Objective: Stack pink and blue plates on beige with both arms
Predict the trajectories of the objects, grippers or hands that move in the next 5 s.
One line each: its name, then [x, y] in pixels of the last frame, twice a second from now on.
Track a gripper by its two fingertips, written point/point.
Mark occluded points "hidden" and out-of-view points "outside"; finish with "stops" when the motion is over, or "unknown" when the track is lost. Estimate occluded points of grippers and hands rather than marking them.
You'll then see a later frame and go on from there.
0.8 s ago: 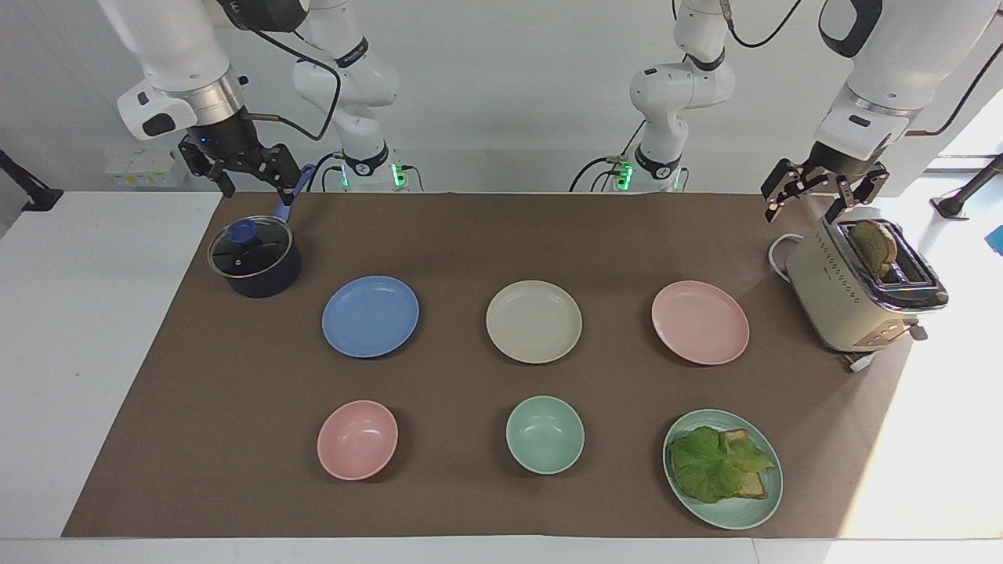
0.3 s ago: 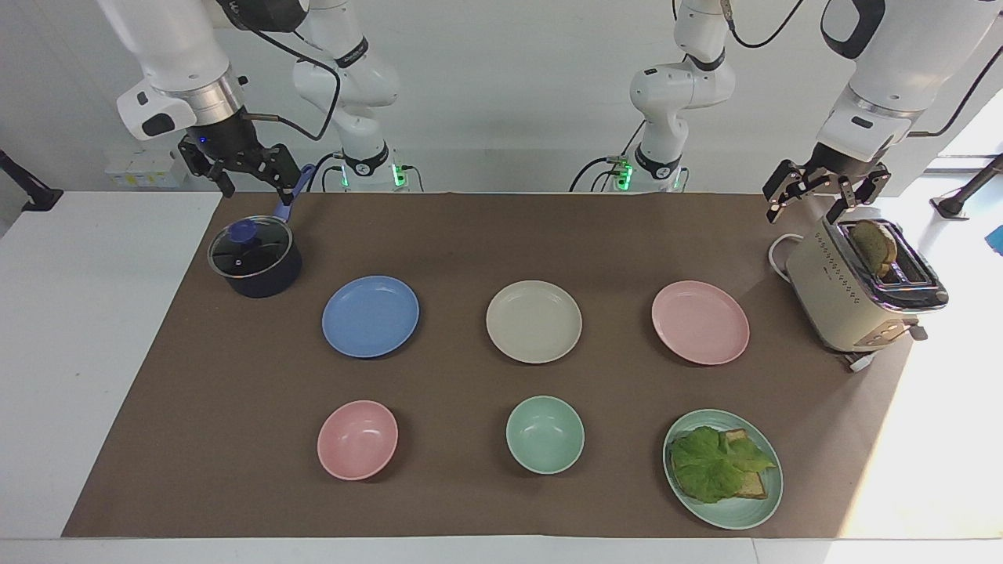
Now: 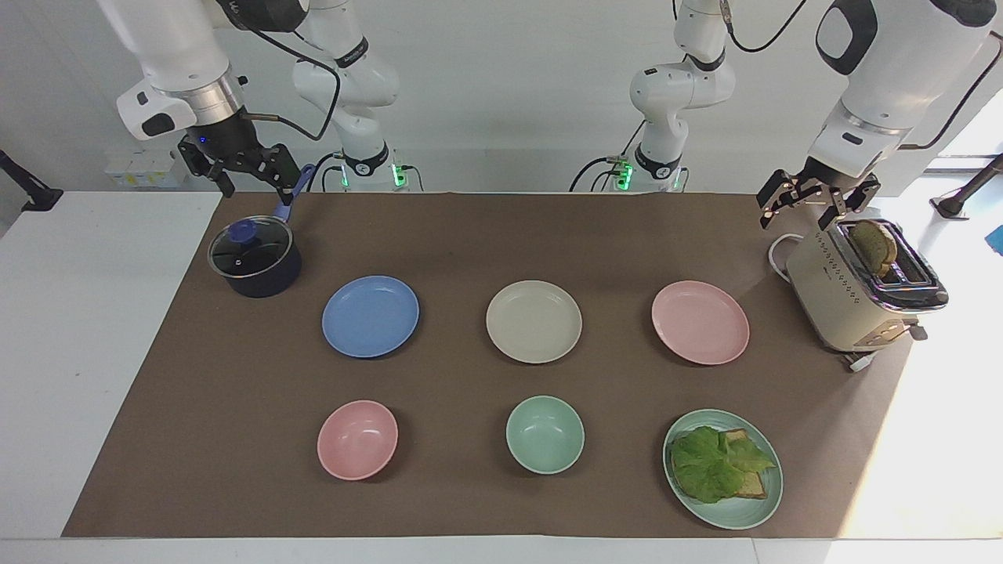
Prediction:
pink plate: [700, 323] [700, 323] [700, 323] [700, 323] [700, 323] [695, 308] [689, 294] [624, 295] [539, 312] stops
robot's left gripper: [765, 230]/[818, 230] [752, 283]/[796, 281] [732, 310]/[772, 307] [724, 309]/[760, 305] [724, 306]/[752, 301] [733, 302]/[736, 302] [732, 271]/[733, 271] [608, 273]/[609, 273] [581, 297]/[594, 295] [646, 301]/[686, 292] [754, 249]/[801, 243]
robot's right gripper: [232, 193]/[287, 201] [232, 193]/[287, 201] [232, 193]/[287, 201] [232, 193]/[287, 201] [232, 193]/[287, 201] [232, 193]/[287, 201] [232, 193]/[287, 201] [232, 193]/[287, 201] [232, 193]/[287, 201] [228, 202]/[283, 210] [248, 264]/[297, 272]

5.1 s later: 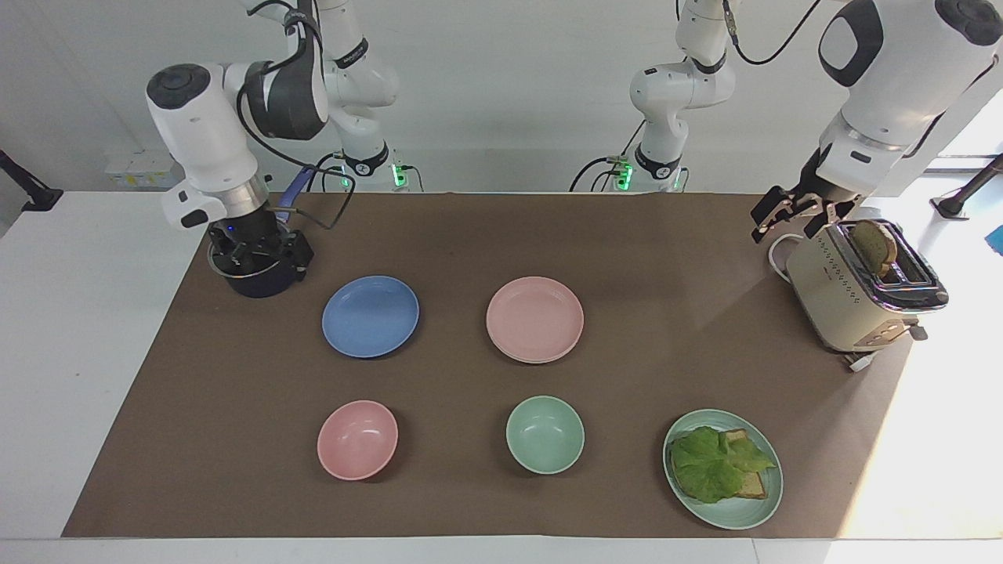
blue plate: [370, 316] [370, 316] [370, 316] [376, 319] [402, 312] [477, 314] [528, 318] stops
robot's left gripper: [760, 239]/[808, 234] [763, 223]/[813, 219] [763, 223]/[813, 219] [763, 223]/[813, 219] [769, 223]/[819, 219] stops
robot's right gripper: [253, 273]/[301, 280] [288, 304]/[328, 308] [312, 316]/[342, 316] [332, 320]/[335, 320] [340, 306]/[341, 306] [433, 305]/[435, 305] [492, 306]/[495, 306] [478, 304]/[506, 307] [411, 292]/[452, 296] [285, 244]/[332, 253] [235, 188]/[288, 197]

